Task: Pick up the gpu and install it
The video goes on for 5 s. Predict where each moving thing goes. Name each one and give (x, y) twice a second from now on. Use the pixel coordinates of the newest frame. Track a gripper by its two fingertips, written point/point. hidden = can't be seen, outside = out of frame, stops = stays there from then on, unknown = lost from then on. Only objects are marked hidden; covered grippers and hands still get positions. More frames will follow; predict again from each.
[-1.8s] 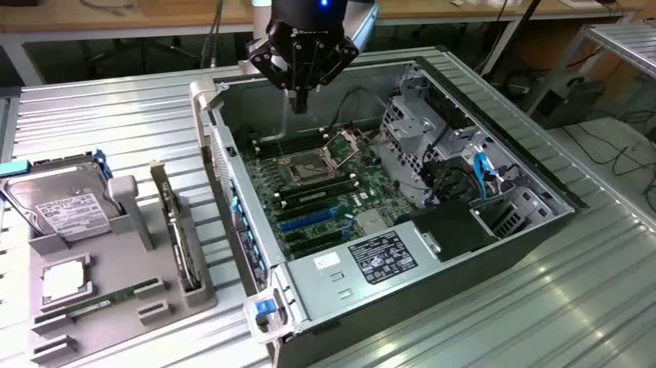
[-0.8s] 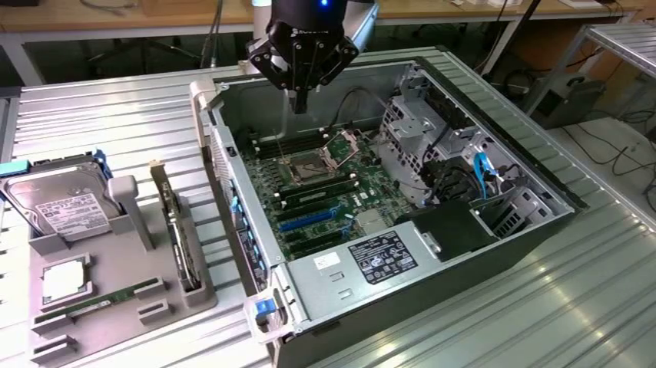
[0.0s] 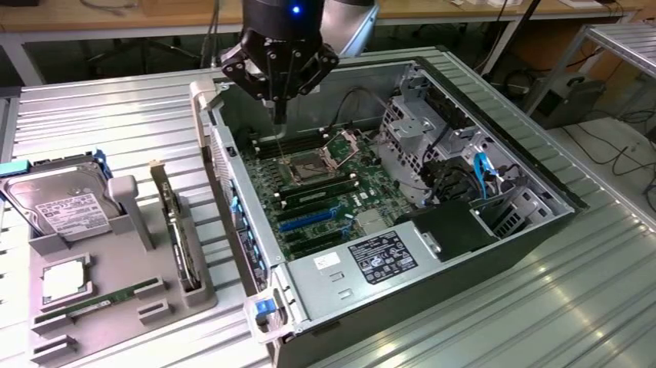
gripper: (280, 120)/(279, 120) (264, 127)/(263, 127) (248, 134)/(248, 134) (230, 140)/(229, 140) (211, 146)/(211, 146) (196, 153)/(196, 153) (183, 161)/(182, 161) (175, 170)/(174, 170) (170, 182)/(170, 182) (163, 186)/(163, 186) (163, 186)/(163, 186)

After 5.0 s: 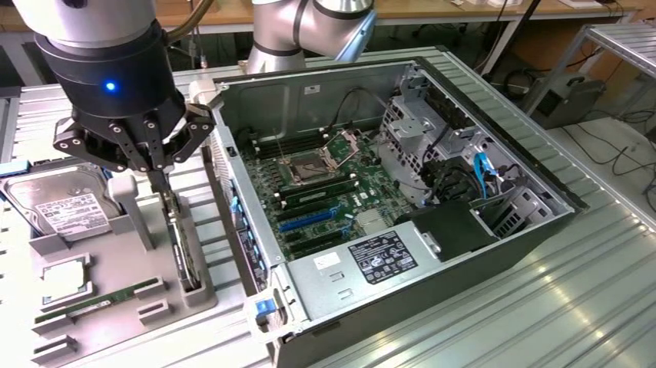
gripper: (163, 186)/(163, 186) (163, 186)/(163, 186) (171, 186)/(153, 190) (175, 194)/(149, 199) (176, 200)/(152, 205) (178, 205)/(153, 210) (179, 210)/(156, 215) (181, 216)/(158, 221) (183, 221)/(160, 226) (185, 226)/(162, 231) (186, 230)/(165, 235)

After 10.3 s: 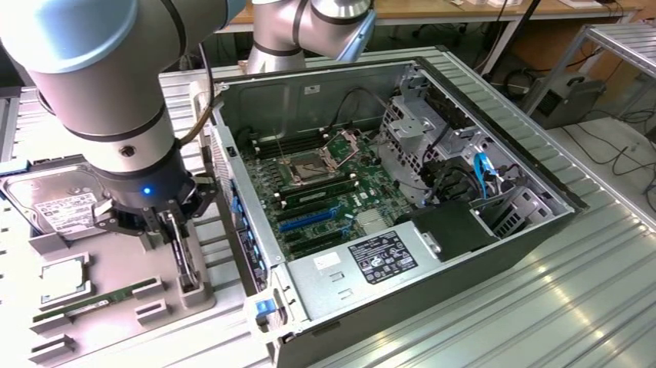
graphics card with black fan: (175, 227) (172, 220) (168, 213) (164, 205) (163, 191) (166, 170) (190, 155) (216, 143) (237, 139) (262, 135) (281, 133)
gripper: (181, 234)/(168, 238) (179, 227)/(165, 231) (176, 218)/(162, 222) (171, 205)/(156, 209) (169, 189)/(153, 194) (175, 173)/(158, 178) (194, 154)/(176, 158) (222, 132)/(204, 136) (245, 128)/(228, 131) (268, 124)/(253, 127) (288, 121)/(273, 124)

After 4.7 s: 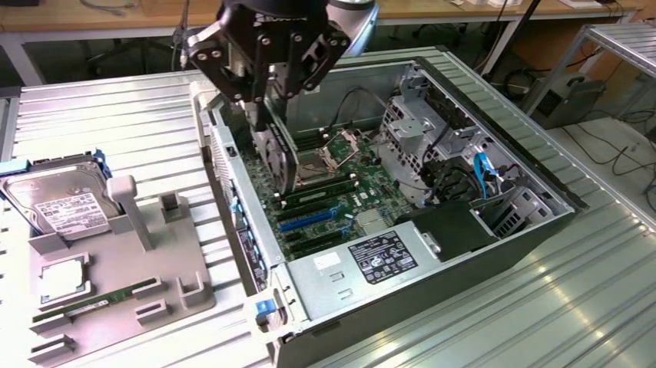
graphics card with black fan: (272, 134) (287, 132) (303, 129) (318, 127) (334, 125) stops
gripper: (277, 123)/(262, 126) (295, 120)/(280, 123) (309, 117)/(296, 119) (327, 114)/(314, 117) (344, 116)/(332, 119) (348, 117)/(337, 119) stops

